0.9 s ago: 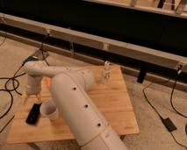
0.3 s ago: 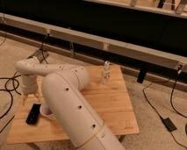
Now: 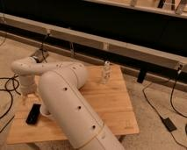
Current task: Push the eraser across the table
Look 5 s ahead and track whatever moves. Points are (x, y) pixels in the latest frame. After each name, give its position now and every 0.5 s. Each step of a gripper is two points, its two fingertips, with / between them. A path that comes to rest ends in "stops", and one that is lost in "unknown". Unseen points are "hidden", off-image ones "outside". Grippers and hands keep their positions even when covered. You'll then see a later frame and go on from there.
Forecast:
black eraser: (34, 114) (34, 114) (34, 114) (34, 114) (33, 114) (31, 114) (30, 114) (25, 115) stops
robot's right gripper: (23, 108)/(40, 102) (23, 113)/(41, 106) (23, 120)/(41, 112) (22, 123)/(41, 115) (24, 123)/(42, 116) (22, 124)/(39, 116) (17, 122)/(35, 114) (8, 118)/(27, 112) (15, 115)/(34, 110) (23, 115)/(40, 107) (25, 116)/(42, 107)

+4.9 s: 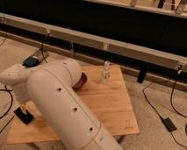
black eraser: (24, 115) (24, 115) (24, 115) (24, 115) (23, 115) (22, 115) (20, 115) (16, 115) (13, 115) (17, 128) (25, 146)
robot's right gripper: (25, 116)/(41, 107) (28, 116)/(44, 107) (32, 116)/(47, 107) (33, 118)/(48, 108) (33, 119)/(48, 109) (30, 120)/(45, 109) (27, 120)/(42, 109) (22, 119)/(37, 108) (17, 119)/(33, 108) (14, 118)/(30, 107) (12, 115)/(28, 105)

